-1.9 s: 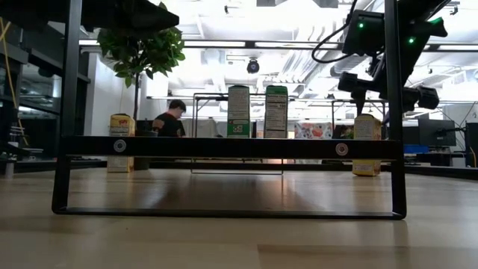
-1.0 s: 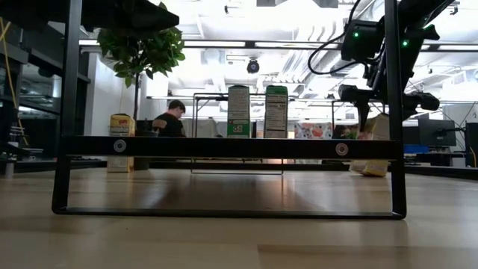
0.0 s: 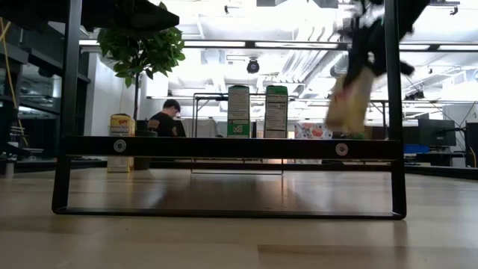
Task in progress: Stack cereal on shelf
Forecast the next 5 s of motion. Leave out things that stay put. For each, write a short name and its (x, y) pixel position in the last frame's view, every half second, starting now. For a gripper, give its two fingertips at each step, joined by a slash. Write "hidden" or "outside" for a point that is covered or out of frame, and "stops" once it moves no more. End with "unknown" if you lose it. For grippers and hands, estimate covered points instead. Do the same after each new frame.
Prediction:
yellow Corn Pops cereal box: (350, 100) (326, 76) (307, 74) (299, 96) (288, 100) (284, 101) (282, 107) (286, 106) (288, 106) stops
robot's right gripper: (344, 89)/(352, 93) (335, 36)/(340, 47) (293, 50)/(302, 53) (289, 82)/(297, 82) (275, 84)/(284, 85) (271, 85)/(280, 86) (268, 96)/(286, 98) (264, 79)/(282, 82) (265, 69)/(281, 72) (264, 63)/(279, 66) (300, 31)/(309, 31)

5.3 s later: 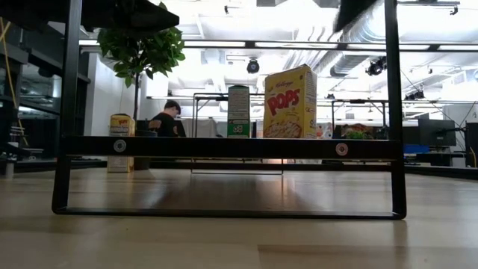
robot's right gripper: (334, 33)/(335, 33) (321, 46)/(321, 46) (294, 61)/(294, 61) (278, 66)/(278, 66) (280, 71)/(280, 71) (283, 79)/(283, 79) (280, 80)/(280, 80) (278, 69)/(278, 69) (276, 56)/(276, 56) (332, 94)/(332, 94) (319, 125)/(319, 125)

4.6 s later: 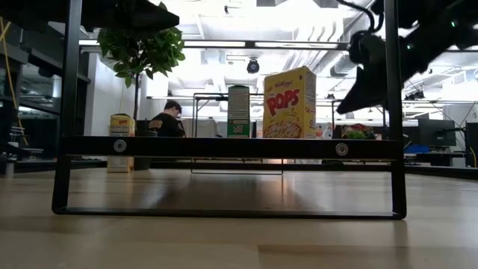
robot's right gripper: (335, 110)/(335, 110) (316, 126)/(316, 126) (311, 125)/(311, 125) (309, 117)/(309, 117) (309, 110)/(309, 110) (309, 104)/(309, 104) (308, 95)/(308, 95) (303, 106)/(303, 106) (312, 95)/(312, 95) outside outside

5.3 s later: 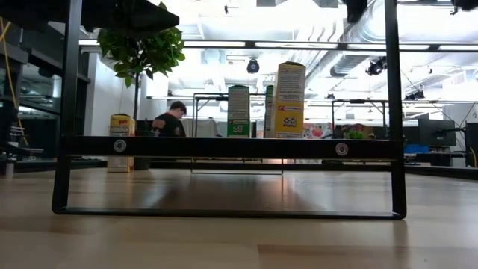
blue Frosted Flakes cereal box: hidden hidden hidden hidden hidden hidden hidden (474, 27) (358, 43) (338, 66) (321, 70)
robot's right gripper: outside outside/(395, 4) outside outside outside outside outside outside (360, 26)/(374, 37) (337, 47)/(351, 59) (319, 42)/(334, 58)

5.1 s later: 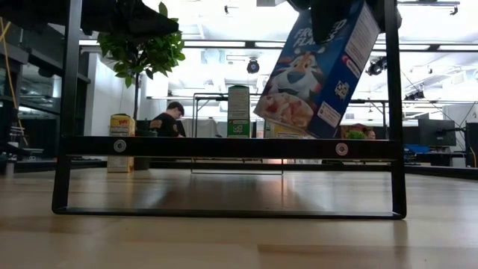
blue Frosted Flakes cereal box: (317, 71) (310, 74) (302, 78) (305, 73) stops
robot's right gripper: (319, 45)/(333, 60) (314, 44)/(326, 60) (303, 33)/(321, 64) (314, 15)/(327, 55) (309, 14)/(323, 55) (269, 37)/(300, 63) (248, 35)/(278, 58) outside outside (246, 35)/(246, 35) (252, 48)/(252, 48)

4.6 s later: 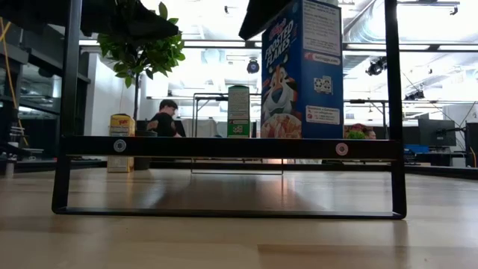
robot's left gripper: (179, 18)/(179, 18) (179, 18)/(179, 18) (179, 18)/(179, 18) (179, 18)/(179, 18) (159, 6)/(159, 6) (152, 2)/(152, 2) (155, 8)/(155, 8) (154, 15)/(154, 15) (156, 31)/(157, 18) (159, 32)/(160, 8) (110, 36)/(116, 12)
robot's right gripper: (246, 39)/(246, 39) (253, 48)/(253, 48) (255, 49)/(255, 49) (248, 15)/(248, 15) outside (330, 2)/(330, 2) outside outside stops

